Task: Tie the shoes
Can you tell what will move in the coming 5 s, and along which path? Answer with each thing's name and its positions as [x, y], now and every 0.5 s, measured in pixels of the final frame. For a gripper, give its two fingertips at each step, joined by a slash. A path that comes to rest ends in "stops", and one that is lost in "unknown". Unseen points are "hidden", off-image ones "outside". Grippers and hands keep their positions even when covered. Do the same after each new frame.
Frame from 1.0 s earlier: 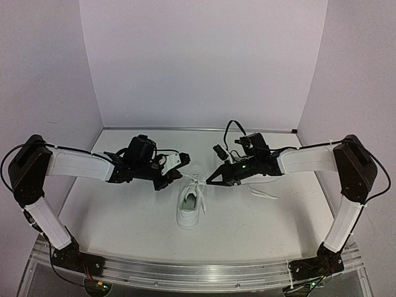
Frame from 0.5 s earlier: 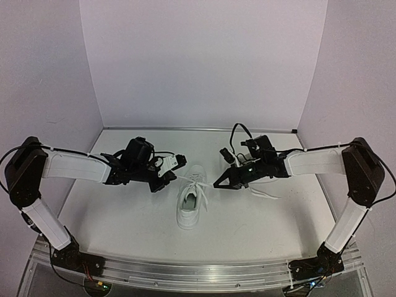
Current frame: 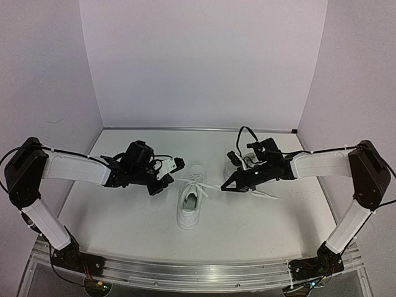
left gripper: [174, 181]/[173, 179] [174, 181]/[173, 180] [173, 181]/[172, 180] [172, 181]/[172, 180] [172, 180]/[171, 178] [171, 176]/[170, 175] [169, 177]/[169, 175] [167, 177]/[166, 175] [170, 172]/[169, 170] [177, 186]/[176, 185] [187, 205]/[186, 203]
right gripper: [221, 189]/[221, 187] [222, 190]/[222, 188] [222, 191]/[222, 189] [223, 191]/[223, 189] [223, 189]/[223, 187] [224, 187]/[224, 185] [222, 190]/[222, 188] [217, 198]/[217, 196] [220, 186]/[219, 183] [212, 187]/[212, 185] [194, 192]/[193, 191]

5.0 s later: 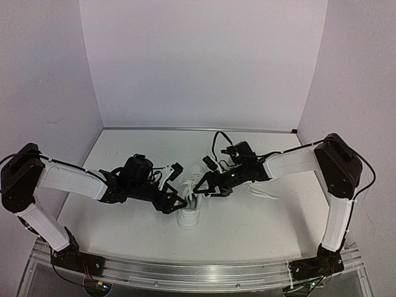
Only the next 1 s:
left gripper: [187, 205]/[186, 203] [171, 174]/[171, 171] [156, 173]/[156, 170]
right gripper: [194, 192]/[193, 191] [209, 170]/[209, 168] [236, 189]/[236, 186]

